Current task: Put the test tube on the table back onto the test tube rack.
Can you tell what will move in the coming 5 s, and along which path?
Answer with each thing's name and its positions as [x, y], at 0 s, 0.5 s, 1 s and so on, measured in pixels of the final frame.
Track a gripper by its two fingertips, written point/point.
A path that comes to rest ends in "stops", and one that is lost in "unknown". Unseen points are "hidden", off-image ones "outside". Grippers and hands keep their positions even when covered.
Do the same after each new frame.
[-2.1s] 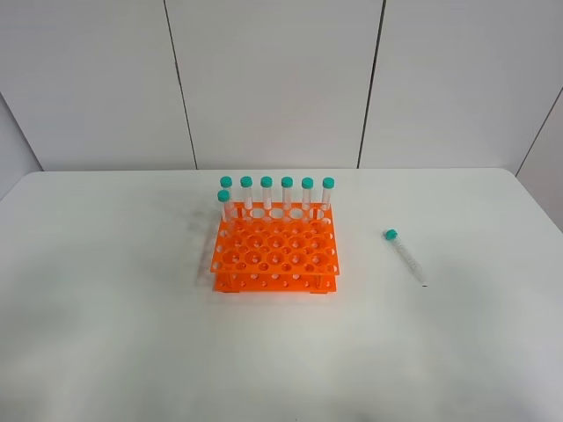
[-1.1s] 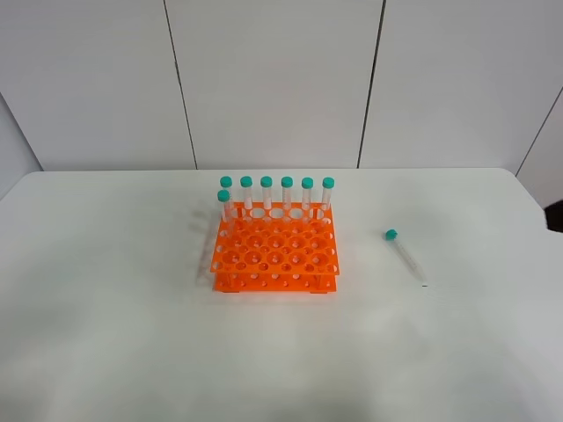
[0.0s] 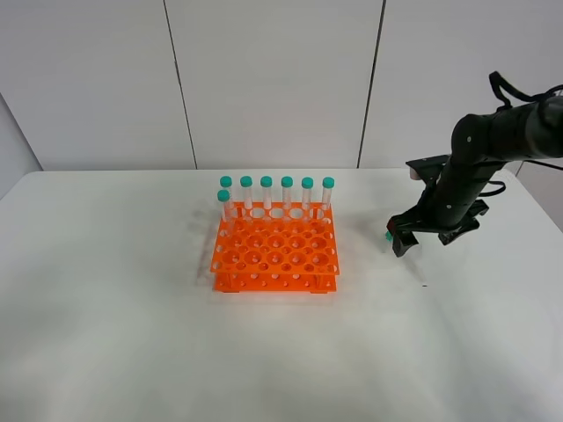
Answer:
clear test tube with teal cap: [406, 256] [406, 256] [407, 256] [417, 230] [445, 215] [457, 224] [332, 231] [300, 233] [297, 235] stops
left gripper: outside outside outside outside outside outside outside [126, 161]/[99, 178] [225, 169]/[197, 185] [288, 179]/[259, 194] [296, 189]/[271, 201]
right gripper: [398, 256]/[445, 244] [392, 268]/[436, 256] [398, 270]/[428, 262] [416, 243]/[428, 240] [442, 230]/[448, 225] [455, 241]/[450, 233] [342, 259]/[333, 245] [307, 265]/[299, 251] [301, 266]/[295, 252] [298, 265]/[292, 250] [297, 262]/[291, 246]

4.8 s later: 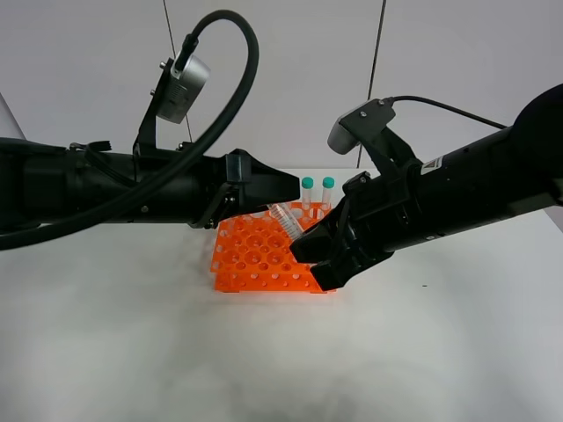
clear test tube with teal cap: [297, 236] [297, 236] [298, 237] [298, 238] [298, 238] [298, 238] [298, 238] [298, 238] [298, 238] [298, 235] [293, 211]
left gripper: [299, 188]/[268, 202] [289, 192]/[277, 197] [289, 192]/[277, 197] [289, 192]/[277, 197] [289, 192]/[277, 197] [289, 192]/[277, 197] [289, 192]/[277, 197] [289, 192]/[277, 197] [289, 192]/[277, 197] [288, 188]/[277, 194] [279, 162]/[270, 167]
right gripper: [297, 262]/[291, 246] [297, 262]/[291, 246] [277, 283]/[304, 246] [358, 237]/[375, 188] [448, 217]/[454, 170] [471, 216]/[538, 206] [493, 263]/[561, 247] [550, 344]/[561, 336] outside outside outside

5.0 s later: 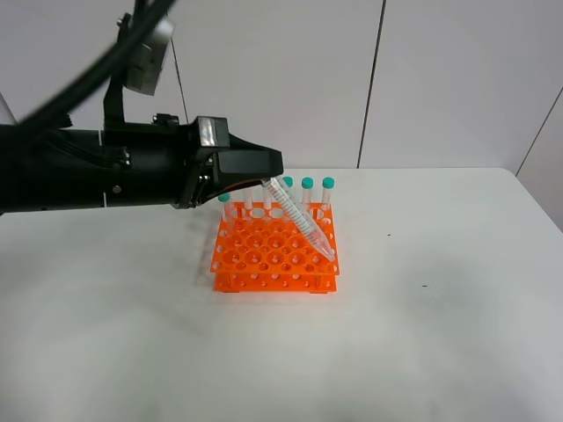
clear test tube with teal cap: [296, 214] [259, 186] [220, 165] [239, 176] [258, 193] [246, 202] [246, 199] [246, 201] [245, 203] [245, 208] [245, 215]
left gripper: [281, 164]/[272, 169] [254, 144]/[245, 146] [219, 140]/[216, 121] [249, 173]/[245, 145] [274, 195]/[266, 168] [261, 203]/[254, 176] [262, 202]/[255, 173] [261, 204]/[254, 175] [259, 205]/[252, 177] [259, 211]/[252, 184] [260, 218]/[253, 192]

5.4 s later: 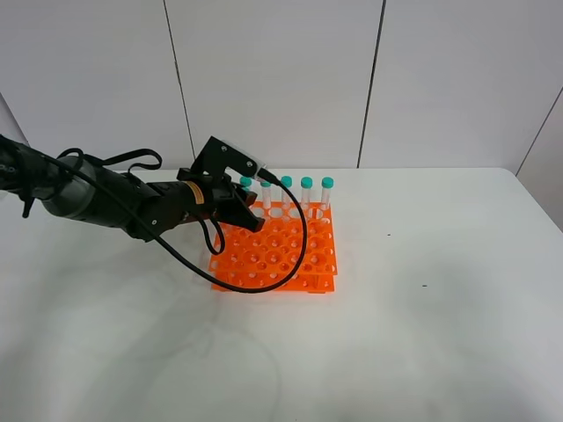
left gripper: [261, 224]/[254, 198] [264, 223]/[257, 196] [265, 221]/[257, 197] [265, 220]/[258, 197] [263, 199]/[257, 177] [249, 172]/[243, 152] [206, 160]/[212, 140] [100, 179]/[145, 179] [59, 192]/[107, 188] [13, 243]/[70, 240] [1, 342]/[7, 336]

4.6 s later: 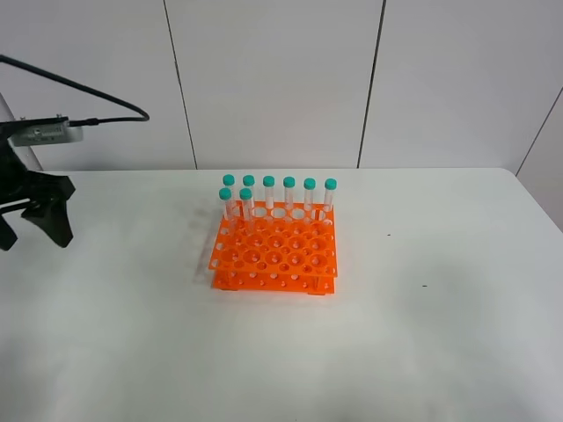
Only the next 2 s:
left gripper: [7, 250]/[65, 246] [0, 350]/[2, 345] outside outside outside

